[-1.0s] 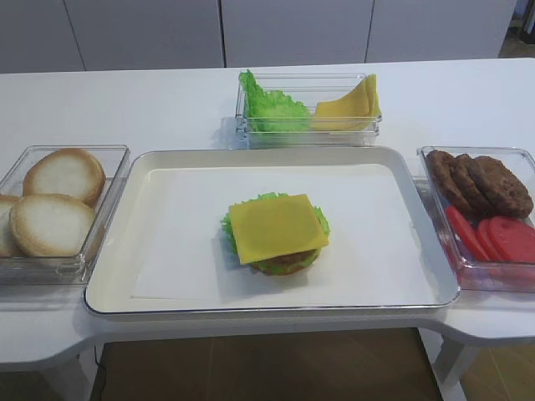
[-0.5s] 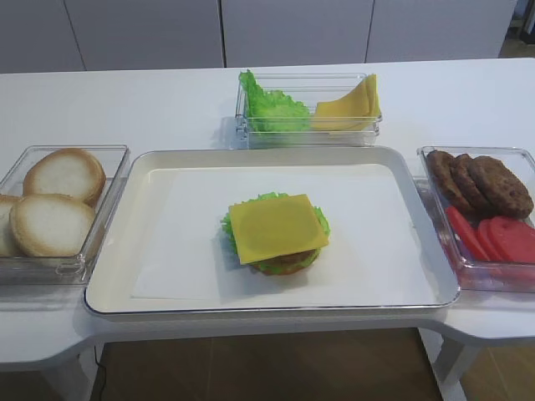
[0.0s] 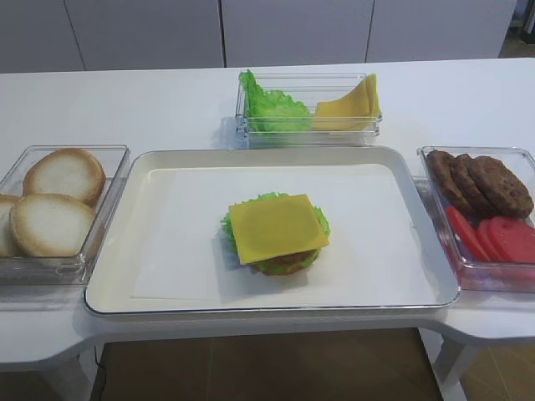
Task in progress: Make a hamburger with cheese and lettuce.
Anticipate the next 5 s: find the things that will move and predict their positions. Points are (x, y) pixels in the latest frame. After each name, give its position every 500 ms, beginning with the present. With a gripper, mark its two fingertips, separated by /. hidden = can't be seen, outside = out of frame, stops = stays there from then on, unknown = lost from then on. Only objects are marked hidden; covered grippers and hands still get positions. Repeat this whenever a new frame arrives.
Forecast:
robot's left gripper: outside outside outside outside/(15, 190) outside/(26, 200) outside/(34, 205) (2, 231)/(41, 216) (14, 232)/(51, 218) (19, 234)/(48, 225) (22, 232)/(40, 227) (23, 232)/(39, 226)

